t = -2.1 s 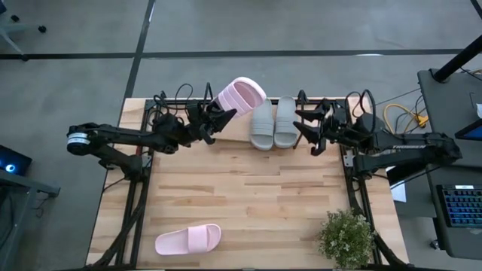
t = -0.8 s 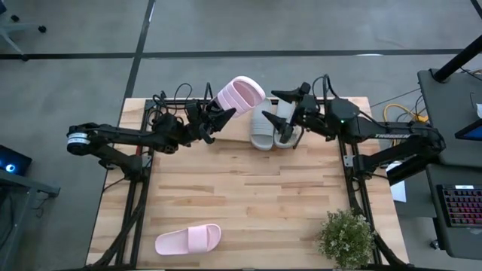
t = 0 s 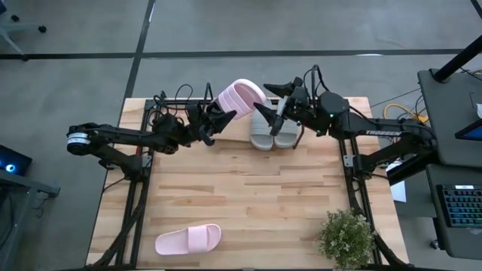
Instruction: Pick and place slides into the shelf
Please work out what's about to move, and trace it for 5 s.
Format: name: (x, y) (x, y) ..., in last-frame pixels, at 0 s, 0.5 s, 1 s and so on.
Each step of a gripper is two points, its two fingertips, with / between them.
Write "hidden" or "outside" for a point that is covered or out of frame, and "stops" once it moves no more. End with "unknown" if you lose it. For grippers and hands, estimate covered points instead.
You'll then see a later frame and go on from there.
pink slide sandal: (237, 101) (237, 100) (237, 100) (237, 99) (236, 99) (237, 98) (240, 94) (247, 88) (252, 88) (254, 90) (252, 93)
robot's left gripper: (235, 111)/(235, 111) (235, 110)/(235, 110) (234, 109)/(234, 109) (234, 110)/(234, 110) (235, 109)/(235, 109) (234, 109)/(234, 109) (236, 111)/(234, 119) (235, 106)/(233, 118) (217, 99)/(219, 113) (185, 84)/(193, 99) (195, 87)/(204, 104)
robot's right gripper: (254, 102)/(263, 86) (255, 99)/(264, 83) (248, 101)/(257, 86) (249, 97)/(257, 85) (253, 91)/(254, 90) (254, 90)/(254, 89) (256, 89)/(256, 87) (265, 82)/(266, 81) (269, 81)/(270, 80) (269, 81)/(270, 80) (269, 77)/(269, 77)

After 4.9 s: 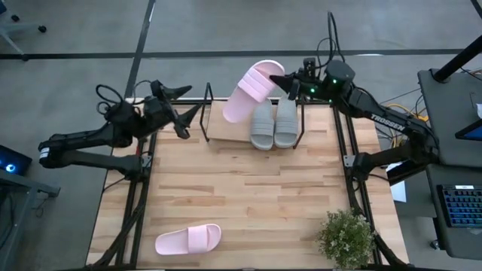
pink slide sandal: (253, 91) (248, 98) (244, 101) (242, 102) (242, 103) (241, 104) (240, 107) (239, 111) stops
robot's left gripper: (192, 87)/(200, 103) (203, 86)/(212, 103) (213, 93)/(221, 109) (223, 92)/(231, 106) (228, 93)/(232, 105) (229, 95)/(232, 105) (227, 93)/(231, 103) (226, 91)/(230, 101) (231, 96)/(233, 102) (231, 96)/(231, 96) (229, 95)/(229, 95)
robot's right gripper: (270, 77)/(270, 76) (262, 82)/(262, 82) (258, 81)/(258, 81) (255, 83)/(255, 83) (254, 84)/(255, 85) (252, 89)/(252, 90) (250, 94)/(250, 94) (250, 93)/(250, 93) (250, 91)/(250, 92) stops

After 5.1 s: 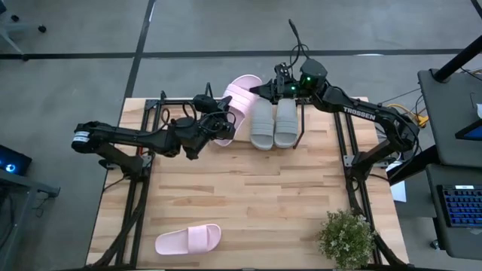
pink slide sandal: (237, 110) (234, 107) (231, 105) (228, 103) stops
robot's left gripper: (228, 95)/(228, 95) (228, 94)/(228, 94) (223, 92)/(223, 92) (220, 90)/(220, 90) stops
robot's right gripper: (251, 89)/(250, 90) (251, 85)/(250, 86) (253, 81)/(252, 82) (260, 73)/(258, 71) (271, 79)/(269, 70) (258, 101)/(261, 87) (260, 85)/(265, 76) (250, 101)/(252, 97) (245, 109)/(248, 107) (234, 109)/(237, 107) (229, 108)/(232, 106)

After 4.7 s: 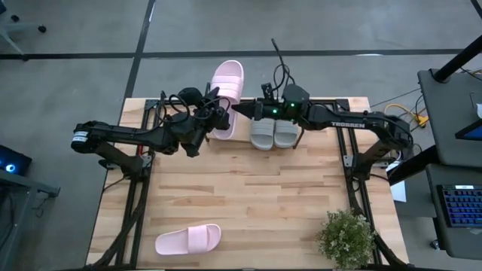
pink slide sandal: (226, 99) (227, 100) (226, 97) (226, 92) (231, 84) (234, 76) stops
robot's left gripper: (217, 87)/(217, 87) (218, 87)/(218, 87) (218, 88)/(218, 88) (216, 85)/(221, 90) (201, 82)/(210, 91) (213, 99)/(220, 108) (226, 117)/(230, 125) (226, 116)/(229, 124) (220, 103)/(224, 111) (219, 99)/(224, 108) (218, 98)/(223, 107)
robot's right gripper: (232, 106)/(234, 105) (230, 105)/(233, 104) (231, 103)/(232, 103) (231, 99)/(232, 98) (234, 92)/(235, 92) (237, 86)/(238, 86) (239, 79)/(239, 79) (239, 80)/(239, 81) (238, 80)/(238, 81) (238, 81)/(238, 81) (240, 77)/(240, 78)

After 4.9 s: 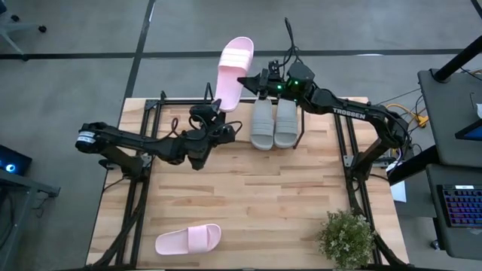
pink slide sandal: (234, 74) (237, 69) (239, 66) (239, 66) (240, 66) (239, 70) (239, 73) (237, 79) (234, 87) (232, 95) (231, 97)
robot's left gripper: (219, 99)/(224, 107) (200, 89)/(209, 98) (190, 113)/(194, 126) (191, 134)/(195, 145) (194, 126)/(198, 137) (209, 124)/(213, 133) (215, 124)/(219, 130) (214, 118)/(219, 125) (218, 115)/(223, 122) (222, 118)/(226, 125) (224, 119)/(226, 122)
robot's right gripper: (238, 79)/(239, 80) (243, 71)/(243, 72) (243, 72)/(243, 73) (243, 72)/(243, 73) (243, 72)/(243, 73) (245, 71)/(246, 72) (245, 73)/(245, 74) (241, 86)/(241, 87) (239, 90)/(239, 91) (236, 99)/(237, 100) (235, 101)/(236, 102)

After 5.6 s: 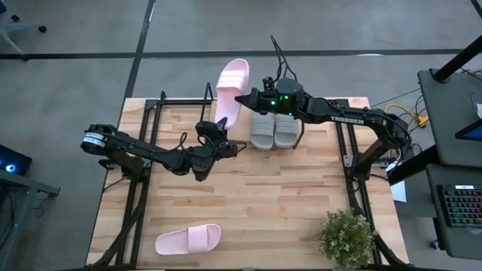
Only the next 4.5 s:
pink slide sandal: (231, 94) (232, 94) (232, 93) (226, 87) (228, 93) (231, 102) (229, 108) (223, 112) (224, 117) (218, 118)
robot's left gripper: (225, 118)/(226, 119) (226, 116)/(227, 118) (225, 114)/(226, 116) (221, 109)/(222, 110) (216, 107)/(217, 108) (225, 119)/(226, 121) (230, 130)/(230, 132) (221, 133)/(221, 134) (220, 132)/(220, 134) (215, 133)/(216, 134)
robot's right gripper: (235, 99)/(236, 100) (236, 94)/(239, 96) (235, 95)/(239, 96) (234, 95)/(239, 98) (262, 73)/(267, 74) (270, 72)/(274, 72) stops

